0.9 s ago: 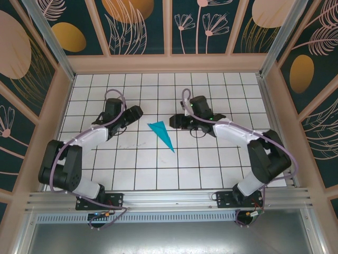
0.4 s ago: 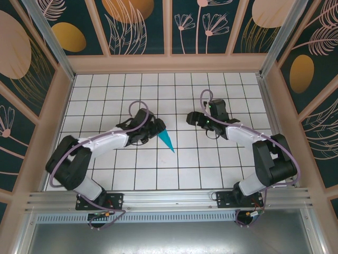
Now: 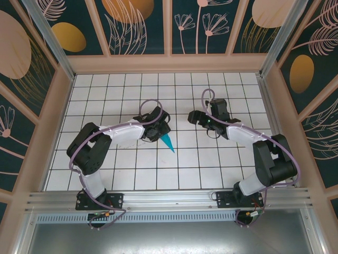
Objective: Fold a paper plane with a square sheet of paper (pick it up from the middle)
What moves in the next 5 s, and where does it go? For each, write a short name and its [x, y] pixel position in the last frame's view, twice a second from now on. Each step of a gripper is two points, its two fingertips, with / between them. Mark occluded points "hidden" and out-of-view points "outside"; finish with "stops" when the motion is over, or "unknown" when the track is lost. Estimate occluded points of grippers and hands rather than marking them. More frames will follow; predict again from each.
blue folded paper plane: [162, 133] [162, 133] [166, 132] [177, 131] [173, 139] [173, 139] [173, 139] [173, 139] [173, 139] [176, 138] [179, 134]
robot's left gripper: [157, 135]/[166, 130] [154, 138]/[157, 136] [160, 129]/[161, 129] [170, 132]/[171, 132] [167, 138]/[167, 138] [167, 139]/[167, 139] [167, 140]/[167, 139] [167, 140]/[167, 140] [167, 140]/[167, 140] [164, 138]/[168, 136] [140, 132]/[154, 124]
robot's right gripper: [190, 117]/[203, 120] [190, 117]/[202, 120] [192, 118]/[204, 122] [191, 119]/[201, 123] [177, 138]/[184, 139] [175, 137]/[181, 138] [173, 140]/[180, 141] [172, 143]/[182, 143] [171, 146]/[178, 147] [176, 145]/[177, 145] [181, 139]/[181, 139]

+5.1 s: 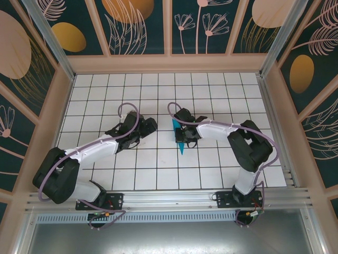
blue folded paper plane: [180, 133] [178, 133] [175, 133] [179, 125] [182, 117] [184, 110] stops
robot's left gripper: [139, 133]/[153, 124] [136, 135]/[151, 127] [136, 137]/[151, 129] [136, 138]/[151, 129] [135, 139]/[150, 130] [135, 140]/[150, 132] [135, 140]/[150, 132] [121, 118]/[137, 110] [85, 123]/[104, 114] [85, 125]/[104, 119] [91, 118]/[110, 115]
robot's right gripper: [180, 139]/[181, 139] [179, 139]/[182, 139] [176, 138]/[179, 138] [174, 139]/[176, 138] [183, 122]/[183, 122] [184, 115]/[186, 115] [184, 115]/[186, 115] [187, 88]/[200, 89] [240, 107]/[258, 116] [240, 115]/[258, 123] [229, 114]/[247, 118]

